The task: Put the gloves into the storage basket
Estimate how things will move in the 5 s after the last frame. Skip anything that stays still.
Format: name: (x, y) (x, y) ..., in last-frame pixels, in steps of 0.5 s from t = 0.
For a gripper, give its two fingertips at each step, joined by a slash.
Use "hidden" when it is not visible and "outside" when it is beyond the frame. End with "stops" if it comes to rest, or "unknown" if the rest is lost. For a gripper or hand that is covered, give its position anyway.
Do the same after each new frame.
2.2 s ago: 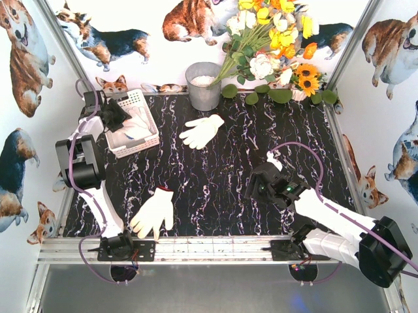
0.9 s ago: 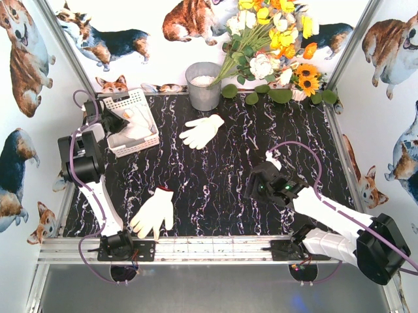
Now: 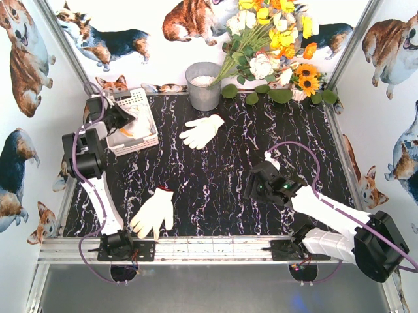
robot's left gripper: (134, 118)/(134, 118) (124, 120)/(131, 114) (123, 118)/(130, 111) (130, 114)/(131, 113) (134, 108)/(135, 108) (131, 111)/(132, 110) (122, 114)/(130, 107) (127, 106)/(128, 104) (134, 112)/(136, 110) (126, 108)/(137, 100) (140, 140)/(155, 134)
robot's right gripper: (243, 195)/(254, 197) (243, 193)/(253, 196) (243, 193)/(253, 196) (243, 193)/(253, 195) (242, 193)/(253, 196) (241, 193)/(252, 195) (242, 193)/(252, 195) (241, 193)/(252, 196) (241, 193)/(252, 195) (242, 186)/(254, 188) (249, 182)/(261, 183)

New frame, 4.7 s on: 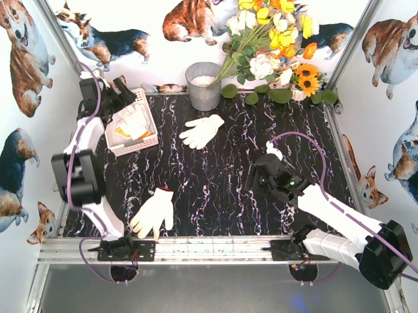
white glove with red cuff: (155, 213) (155, 213) (170, 208) (194, 206) (201, 208) (202, 207) (205, 200) (211, 194) (214, 192) stops
robot's left gripper: (122, 104)/(135, 96) (144, 166)/(158, 161) (162, 197)/(167, 194) (215, 201)/(221, 204) (202, 197)/(210, 197) (193, 207)/(200, 204) (191, 201)/(199, 197) (219, 181)/(225, 181) (211, 163)/(223, 164) (193, 139)/(204, 138) (205, 127)/(216, 128)
robot's right gripper: (244, 184)/(255, 187) (249, 182)/(262, 184) (246, 185)/(258, 187) (250, 187)/(262, 189) (233, 191)/(241, 192) (221, 195)/(226, 194) (221, 204)/(221, 204) (224, 210)/(224, 210) (225, 199)/(236, 203) (244, 182)/(256, 186) (243, 186)/(255, 190)

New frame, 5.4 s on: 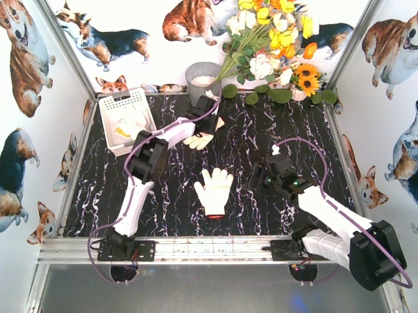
white glove with red cuff: (202, 132) (195, 151) (200, 149) (200, 165) (199, 174) (199, 177) (197, 181) (195, 182) (217, 170) (232, 173) (231, 163)
robot's left gripper: (208, 129)/(213, 130) (202, 147)/(202, 147) (203, 146)/(203, 146) (205, 162)/(205, 162) (203, 170)/(203, 170) (202, 172)/(202, 172) (203, 173)/(203, 173) (200, 173)/(201, 177) (156, 137)/(171, 141) (159, 141)/(174, 146) (210, 158)/(222, 172)
robot's right gripper: (244, 186)/(256, 190) (245, 185)/(256, 189) (236, 175)/(246, 177) (223, 155)/(231, 152) (216, 178)/(223, 159) (210, 186)/(213, 160) (208, 189)/(209, 164) (206, 172)/(207, 172) (225, 166)/(225, 166) (240, 170)/(240, 170) (240, 156)/(240, 156)

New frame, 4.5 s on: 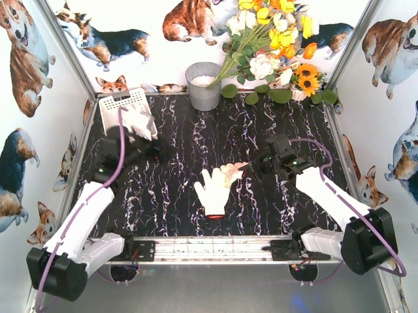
white glove with red cuff: (233, 173) (231, 162) (232, 162) (231, 162) (219, 161) (215, 167) (220, 156) (227, 141) (227, 142) (221, 157) (216, 171)
robot's left gripper: (163, 143)/(177, 148) (212, 158)/(225, 172) (233, 154)/(241, 164) (238, 156)/(238, 156) (217, 150)/(217, 150) (220, 160)/(220, 160) (214, 158)/(218, 166) (154, 131)/(172, 137) (144, 131)/(164, 134) stops
robot's right gripper: (240, 169)/(240, 170) (240, 155)/(240, 156) (240, 155)/(240, 156) (248, 147)/(249, 160) (236, 148)/(251, 146) (221, 167)/(231, 149) (221, 160)/(221, 160) (234, 131)/(234, 131) (225, 141)/(226, 141) (216, 169)/(216, 169) (215, 173)/(215, 172)

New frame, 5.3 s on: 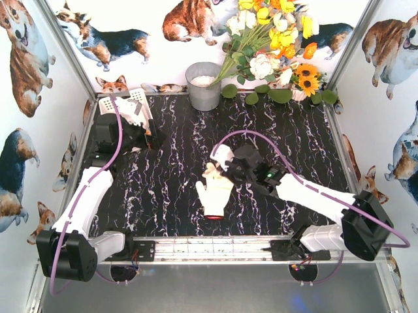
white glove with red cuff: (217, 173) (220, 163) (216, 171) (214, 185) (215, 194) (217, 197) (217, 195) stops
robot's left gripper: (148, 131)/(167, 134) (149, 131)/(168, 135) (150, 131)/(168, 135) (151, 131)/(169, 135) (154, 134)/(171, 137) (186, 174)/(198, 171) (198, 195)/(204, 191) (197, 195)/(201, 193) (199, 193)/(200, 192) (200, 190)/(200, 190) (201, 183)/(201, 183)
robot's right gripper: (224, 173)/(224, 173) (226, 161)/(226, 161) (221, 171)/(221, 171) (217, 187)/(217, 187) (213, 195)/(215, 192) (210, 195)/(221, 186) (228, 190)/(237, 192) (225, 199)/(231, 202) (226, 197)/(230, 199) stops

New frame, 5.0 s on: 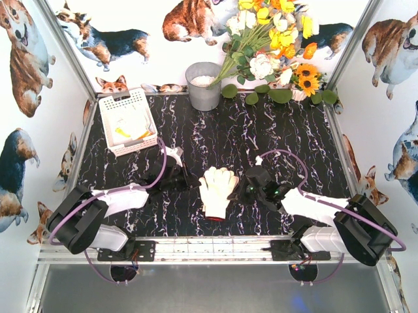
robot's left gripper: (201, 183)/(201, 183) (201, 180)/(201, 180) (200, 178)/(200, 178) (201, 175)/(201, 175) (201, 177)/(201, 177) (195, 168)/(201, 168) (206, 185)/(209, 186) (215, 192)/(216, 193) (212, 198)/(214, 198) stops
robot's right gripper: (229, 197)/(229, 197) (228, 194)/(228, 195) (227, 194)/(227, 194) (227, 194)/(227, 194) (227, 194)/(227, 194) (232, 181)/(238, 182) (222, 166)/(225, 166) (214, 167)/(217, 167) (213, 168)/(216, 168) (211, 168)/(213, 168) (212, 166)/(212, 166)

